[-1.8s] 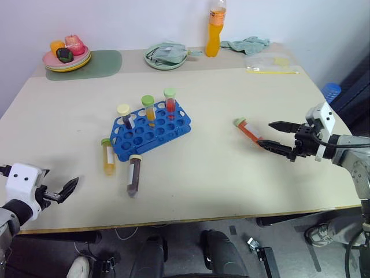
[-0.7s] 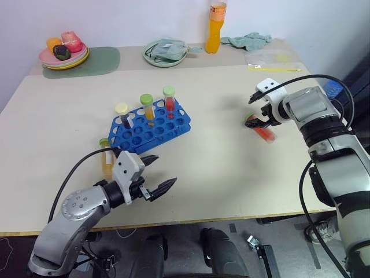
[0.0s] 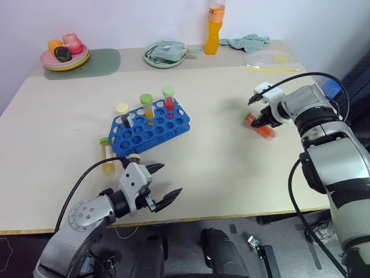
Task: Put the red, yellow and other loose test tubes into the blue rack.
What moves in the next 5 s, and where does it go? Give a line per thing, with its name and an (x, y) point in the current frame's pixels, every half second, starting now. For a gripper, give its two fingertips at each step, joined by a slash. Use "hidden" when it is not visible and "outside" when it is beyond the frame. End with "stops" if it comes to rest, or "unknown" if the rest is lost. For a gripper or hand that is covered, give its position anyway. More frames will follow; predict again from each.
red test tube with light green cap: (259, 126) (231, 118) (202, 110) (180, 103) (178, 106) (181, 114) (174, 115) (177, 115) (179, 114) (182, 114) (184, 115)
yellow test tube with green cap: (107, 158) hidden hidden hidden (107, 156) (108, 156) (102, 158) (107, 156) (98, 158) (130, 132) (157, 111)
left gripper: (165, 164)/(183, 188) (151, 152)/(172, 172) (137, 140)/(161, 156) (126, 130)/(153, 144) (127, 134)/(153, 147) (101, 138)/(129, 145) (88, 142)/(97, 143) (97, 147)/(106, 151) (95, 155)/(103, 157) (125, 130)/(137, 133) (150, 108)/(164, 112)
right gripper: (251, 125)/(261, 115) (223, 115)/(234, 108) (196, 105)/(207, 102) (173, 97)/(186, 96) (172, 101)/(183, 99) (169, 98)/(187, 90) (181, 102)/(197, 89) (176, 115)/(191, 99) (171, 120)/(186, 104) (181, 127)/(196, 111) (188, 139)/(201, 123)

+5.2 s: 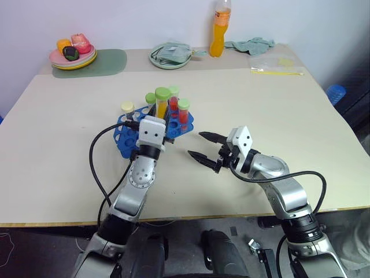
yellow test tube with green cap: (161, 108) (164, 111) (164, 114) (164, 118) (164, 123) (166, 123) (168, 123) (168, 122) (166, 122) (162, 122) (162, 122)
dark test tube with cream cap: hidden hidden (139, 173) (138, 173) (138, 172) (140, 171) (142, 170) (142, 170) (139, 168) (124, 155) (122, 119)
left gripper: (156, 104)/(169, 108) (158, 107)/(170, 109) (159, 109)/(170, 112) (145, 101)/(165, 105) (126, 99)/(156, 104) (130, 130)/(151, 134) (136, 154)/(154, 157) (135, 164)/(158, 167) (133, 165)/(146, 167) (118, 150)/(131, 152) (115, 112)/(128, 113)
right gripper: (187, 151)/(198, 133) (186, 152)/(197, 134) (185, 153)/(196, 135) (185, 154)/(195, 136) (184, 160)/(193, 141) (186, 174)/(191, 152) (186, 183)/(188, 159) (183, 185)/(186, 162) (183, 185)/(185, 162) (182, 185)/(184, 161) (177, 184)/(180, 160)

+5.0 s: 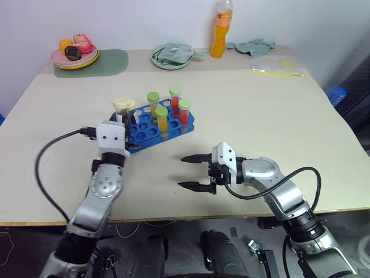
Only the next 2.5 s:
dark test tube with cream cap: (122, 119) (144, 116) (142, 117) (140, 120) (140, 124) (139, 129)
left gripper: (115, 112)/(128, 113) (138, 110)/(150, 111) (135, 111)/(148, 112) (128, 115)/(142, 115) (98, 127)/(120, 129) (68, 138)/(98, 144)
right gripper: (177, 184)/(180, 160) (177, 181)/(182, 158) (177, 180)/(181, 158) (181, 177)/(186, 155) (204, 161)/(211, 141) (226, 144)/(235, 127)

